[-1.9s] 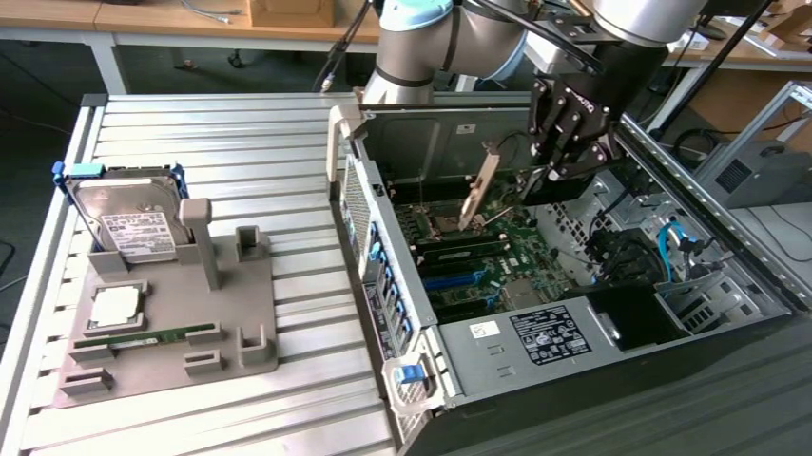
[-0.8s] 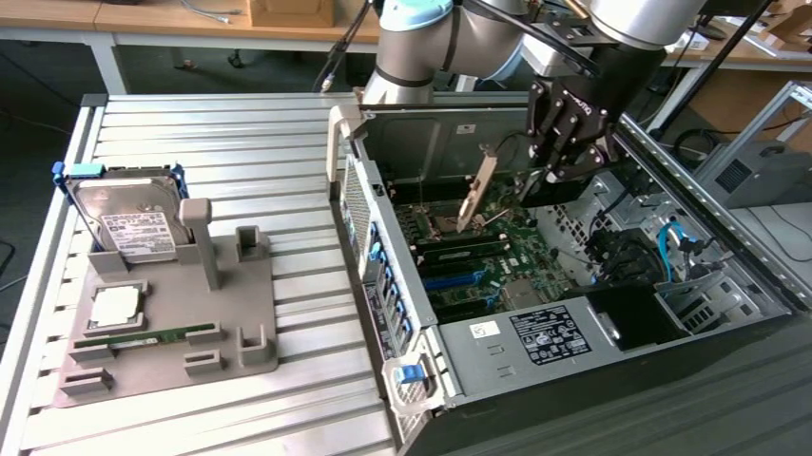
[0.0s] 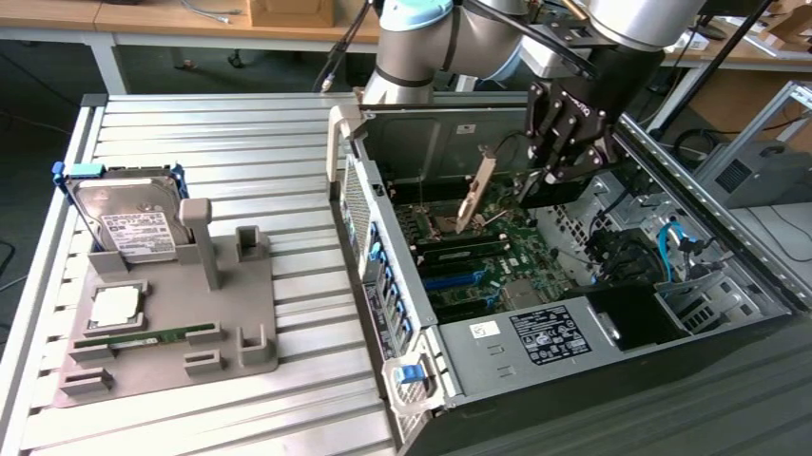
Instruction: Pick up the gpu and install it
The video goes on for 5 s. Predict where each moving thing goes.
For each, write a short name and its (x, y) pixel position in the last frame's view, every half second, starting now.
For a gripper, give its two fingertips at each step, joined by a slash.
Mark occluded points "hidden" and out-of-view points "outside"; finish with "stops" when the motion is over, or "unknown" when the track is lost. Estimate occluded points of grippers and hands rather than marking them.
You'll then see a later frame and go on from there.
graphics card: (528, 186) (527, 187) (525, 188) (524, 189) (523, 189) (522, 190) (520, 191) (519, 193) stops
robot gripper: (553, 179)/(547, 171) (552, 179)/(546, 172) (551, 180)/(544, 173) (550, 181)/(543, 173) (548, 182)/(542, 174) (546, 183)/(540, 175) (544, 184)/(538, 176) stops

